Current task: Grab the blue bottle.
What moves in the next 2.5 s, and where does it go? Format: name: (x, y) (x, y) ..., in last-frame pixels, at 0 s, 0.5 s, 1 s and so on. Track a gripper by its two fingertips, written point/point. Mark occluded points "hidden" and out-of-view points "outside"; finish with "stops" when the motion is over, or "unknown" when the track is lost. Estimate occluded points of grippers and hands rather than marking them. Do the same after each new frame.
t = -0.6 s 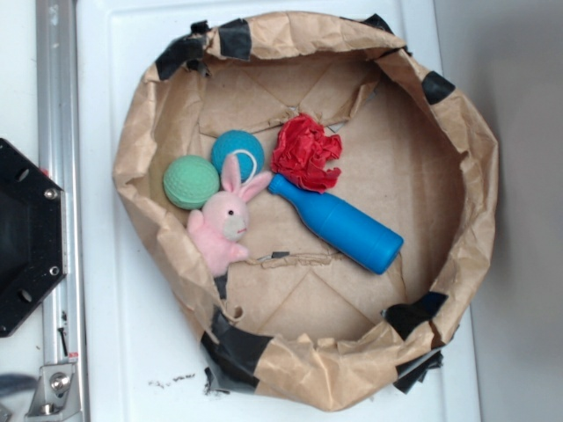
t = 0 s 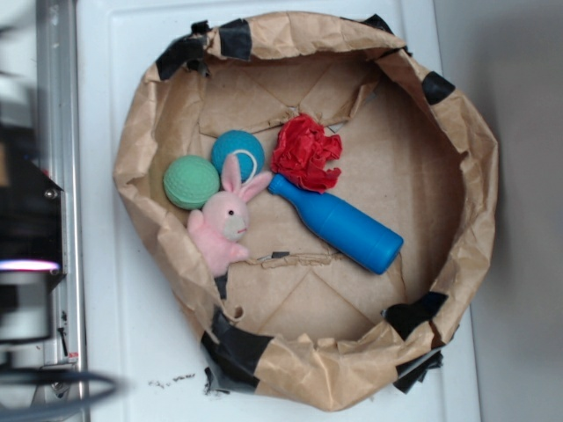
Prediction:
blue plastic bottle: (341, 226) (341, 226) (341, 226) hidden (253, 167) (232, 176)
robot's right gripper: (54, 157)/(46, 288) (326, 141)/(304, 239) (373, 225)/(336, 289) (363, 213)/(339, 276) (325, 107)/(333, 202) (260, 126)/(315, 210)

